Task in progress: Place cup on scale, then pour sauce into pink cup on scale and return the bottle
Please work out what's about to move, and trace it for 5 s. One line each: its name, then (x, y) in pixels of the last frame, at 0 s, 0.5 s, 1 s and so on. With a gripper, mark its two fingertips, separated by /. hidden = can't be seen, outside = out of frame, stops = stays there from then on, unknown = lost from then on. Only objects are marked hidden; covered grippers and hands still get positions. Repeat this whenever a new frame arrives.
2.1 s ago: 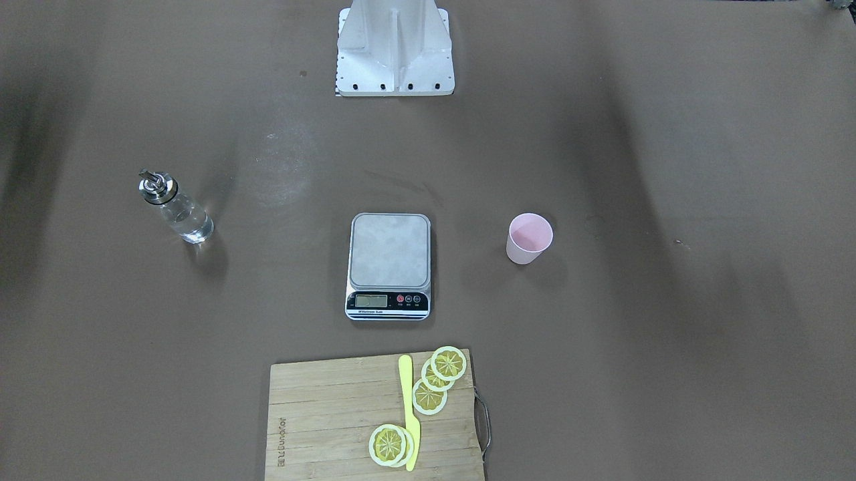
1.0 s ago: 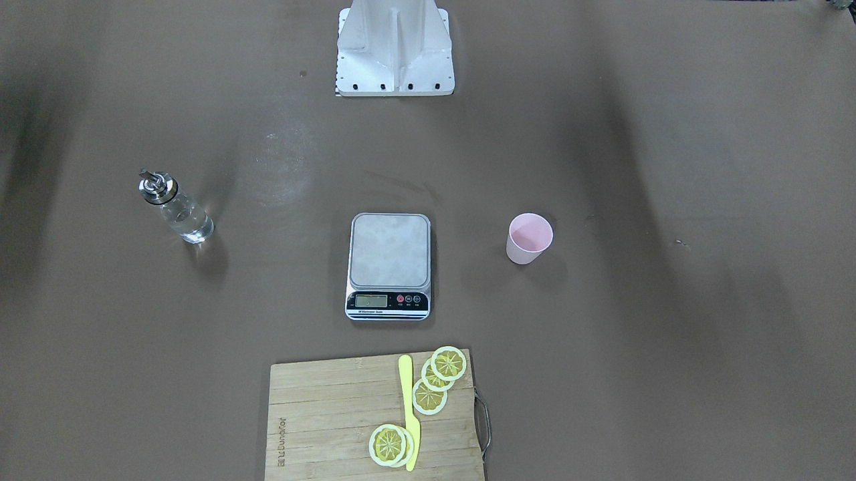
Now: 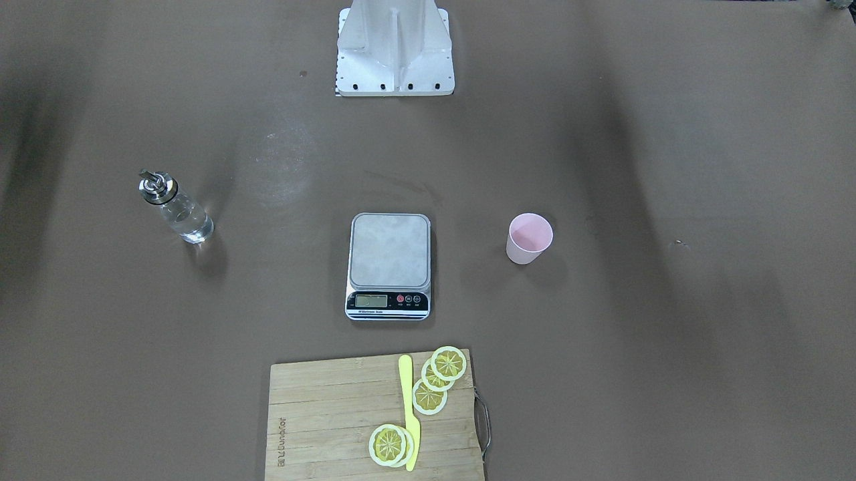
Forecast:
pink cup: (528, 238) (528, 238) (528, 238) (528, 238) (528, 238) (528, 238) (528, 238) (528, 236) (525, 233) (499, 231) (445, 231)
robot's left gripper: outside outside (807, 192)/(758, 196) (635, 202)/(590, 208) (575, 228)/(531, 236) (574, 232)/(531, 240) (564, 230)/(526, 237) (558, 232)/(538, 236) (544, 229)/(542, 229) (521, 225)/(520, 226) (451, 222)/(450, 223)

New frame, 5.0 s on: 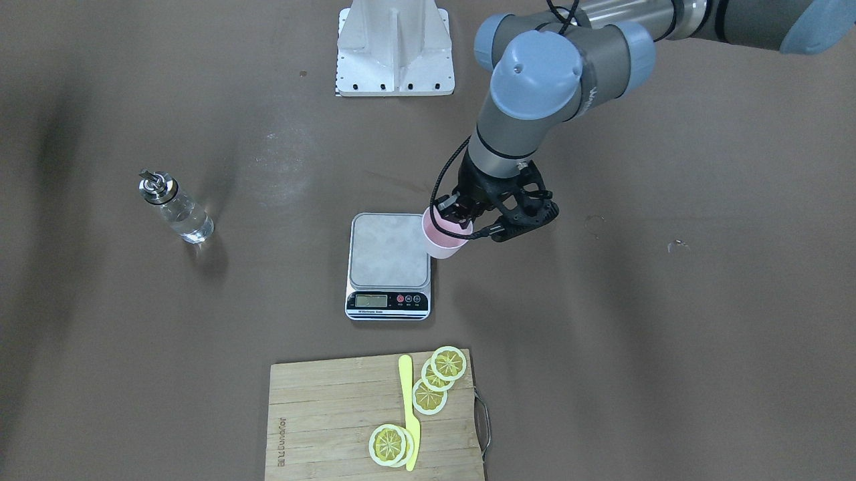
pink cup: (445, 231) (427, 233) (408, 234) (392, 235) stops
robot's left gripper: (451, 222)/(450, 223) (417, 221)/(416, 222) (410, 228)/(409, 229) (430, 216)/(393, 229) (493, 208)/(445, 222) (517, 207)/(470, 220) (528, 209)/(481, 222) (534, 212)/(487, 224) stops
robot's right gripper: outside outside outside (3, 146)/outside (52, 95)/outside (96, 83)/(45, 95) (155, 107)/(105, 114) (176, 128)/(123, 133) (189, 156)/(137, 163) (199, 169)/(149, 178) (193, 178)/(142, 186)

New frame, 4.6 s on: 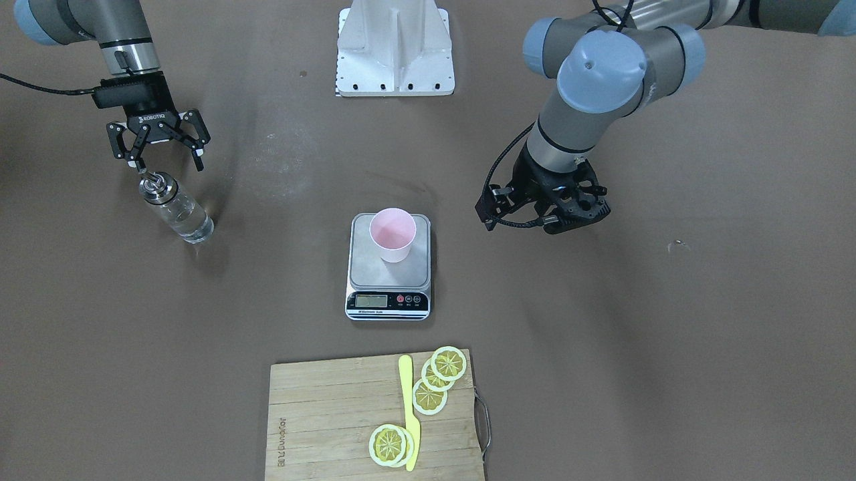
clear glass bottle with metal spout: (178, 208) (178, 208) (178, 208) (178, 208) (178, 208) (178, 208) (178, 208) (177, 209) (177, 210) (182, 221) (190, 237)
robot's left gripper: (536, 213)/(489, 226) (536, 214)/(490, 227) (537, 216)/(491, 229) (538, 217)/(492, 230) (538, 217)/(492, 231) (538, 217)/(492, 231) (538, 218)/(492, 231) (538, 218)/(492, 231) (538, 217)/(492, 231) (538, 218)/(492, 231) (570, 231)/(521, 243)
robot's right gripper: (199, 171)/(149, 179) (194, 180)/(143, 187) (197, 193)/(146, 200) (205, 199)/(154, 206) (203, 202)/(152, 209) (201, 206)/(149, 214) (205, 213)/(157, 220) (201, 214)/(165, 221) (200, 214)/(162, 224) (219, 224)/(180, 239) (213, 251)/(170, 263)

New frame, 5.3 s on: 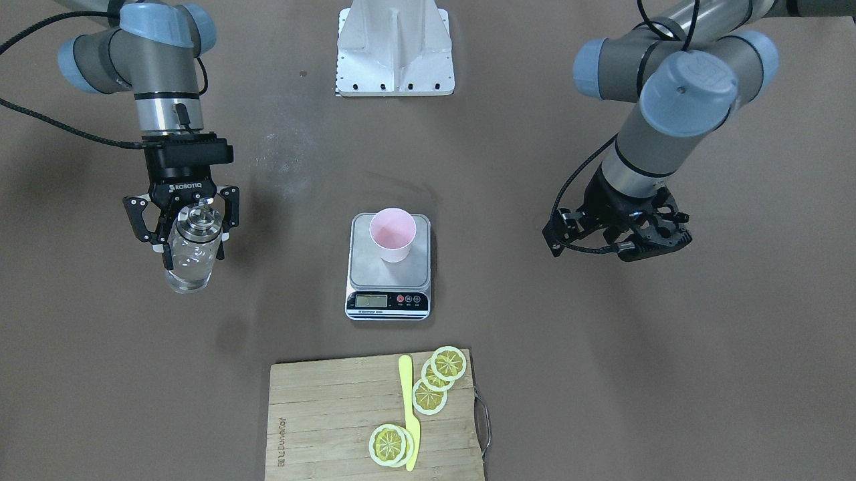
clear glass bottle with metal spout: (194, 246) (227, 236) (246, 234) (262, 233) (274, 244) (284, 257) (289, 264) (289, 264) (290, 259) (290, 253) (290, 243)
robot's left gripper: (602, 240)/(553, 251) (664, 252)/(613, 261) (686, 257)/(634, 265) (708, 267)/(655, 275) (714, 268)/(661, 277) (718, 273)/(666, 282) (722, 280)/(670, 289) (725, 281)/(674, 290) stops
robot's right gripper: (215, 258)/(171, 267) (241, 251)/(201, 255) (250, 242)/(220, 241) (267, 241)/(244, 237) (281, 259)/(264, 255) (288, 272)/(274, 269) (291, 279)/(280, 275) (287, 279)/(280, 272) (284, 274)/(278, 264) (287, 268)/(283, 257) (293, 260)/(284, 249)

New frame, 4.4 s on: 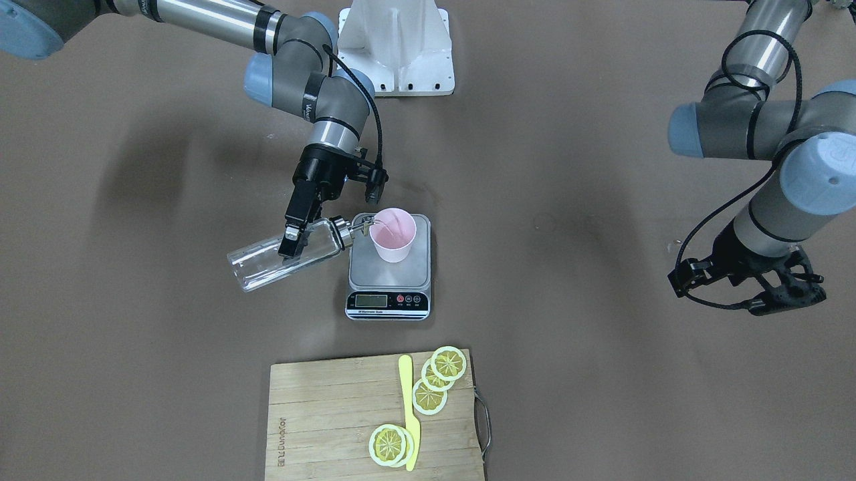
clear glass bottle with metal spout: (290, 254) (290, 245) (290, 235) (255, 232) (173, 238) (91, 244) (102, 261) (116, 275) (114, 282) stops
robot's right gripper: (287, 268)/(282, 257) (292, 261)/(284, 250) (304, 253)/(283, 244) (271, 243)/(236, 241) (193, 250)/(148, 252) (115, 255)/(67, 258) (125, 270)/(85, 273) (147, 288)/(108, 291) (137, 297)/(95, 300) stops

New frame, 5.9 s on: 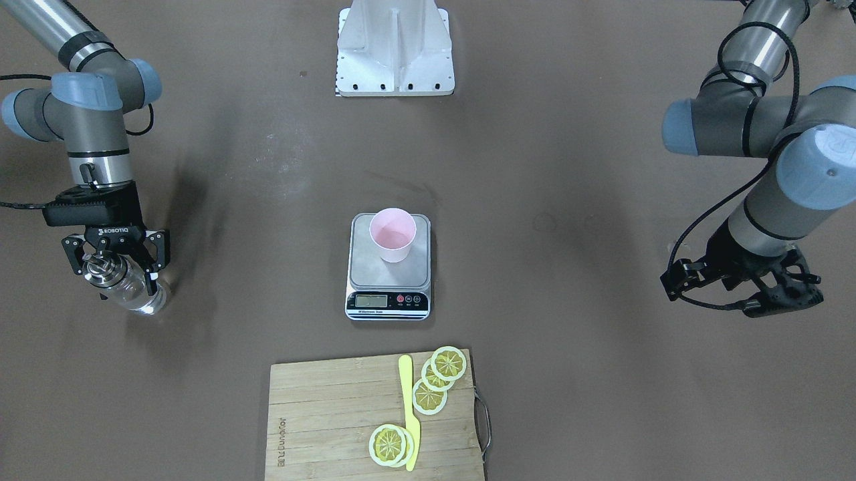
robot's left gripper: (723, 286)/(671, 295) (722, 286)/(670, 295) (722, 286)/(670, 295) (723, 287)/(671, 295) (723, 287)/(671, 295) (722, 287)/(670, 296) (741, 291)/(688, 301) outside/(799, 314) outside outside outside
robot's right gripper: (149, 292)/(108, 295) (149, 292)/(108, 295) (154, 284)/(96, 288) (143, 256)/(86, 260) (118, 203)/(59, 208) (75, 178)/(10, 185) (5, 177)/outside outside outside outside outside

